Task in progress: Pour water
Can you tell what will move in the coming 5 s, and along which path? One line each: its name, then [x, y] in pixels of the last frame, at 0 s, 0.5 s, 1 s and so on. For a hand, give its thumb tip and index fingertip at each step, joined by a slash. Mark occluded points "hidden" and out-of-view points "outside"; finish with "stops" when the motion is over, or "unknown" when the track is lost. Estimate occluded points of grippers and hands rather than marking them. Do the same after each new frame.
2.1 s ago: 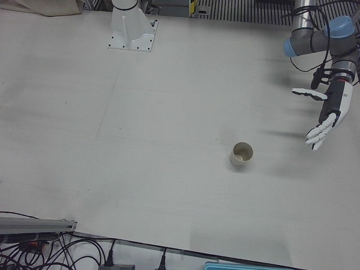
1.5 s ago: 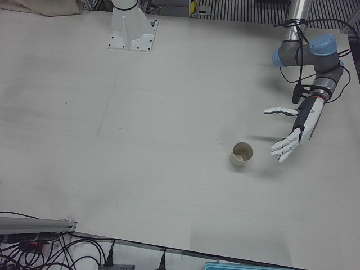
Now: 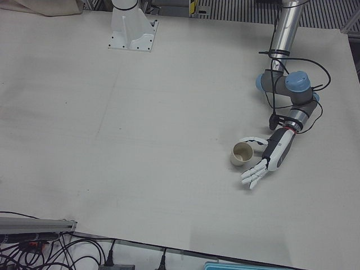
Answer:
beige cup: [241, 154] [240, 153] [238, 152] [236, 152] [231, 150] [226, 148] [222, 147] [218, 145] [222, 143] [226, 141] [216, 137]
right robot hand: [240, 141]/[242, 176] [237, 142]/[235, 169] [234, 143]/[229, 162] [230, 144]/[223, 156] [223, 142]/[218, 155] [217, 140]/[213, 153] [213, 138]/[209, 151] [208, 136]/[205, 148] [212, 135]/[209, 147] [215, 134]/[213, 146] [206, 129]/[202, 141]

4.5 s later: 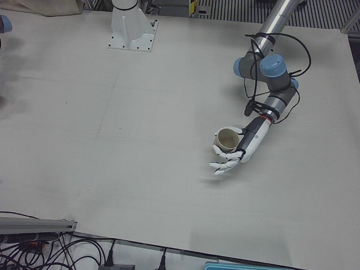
beige cup: [226, 141] [215, 137] [203, 132] [188, 126] [161, 110] [134, 95] [109, 82] [83, 68] [87, 67] [156, 96] [210, 119]
right robot hand: [215, 134]/[213, 146] [205, 129]/[201, 141] [195, 123]/[189, 136] [182, 116]/[173, 129] [156, 101]/[146, 111] [131, 87]/[119, 95] [106, 73]/[93, 82] [81, 59]/[66, 69] [85, 59]/[70, 69] [152, 87]/[140, 98] [204, 109]/[196, 121]

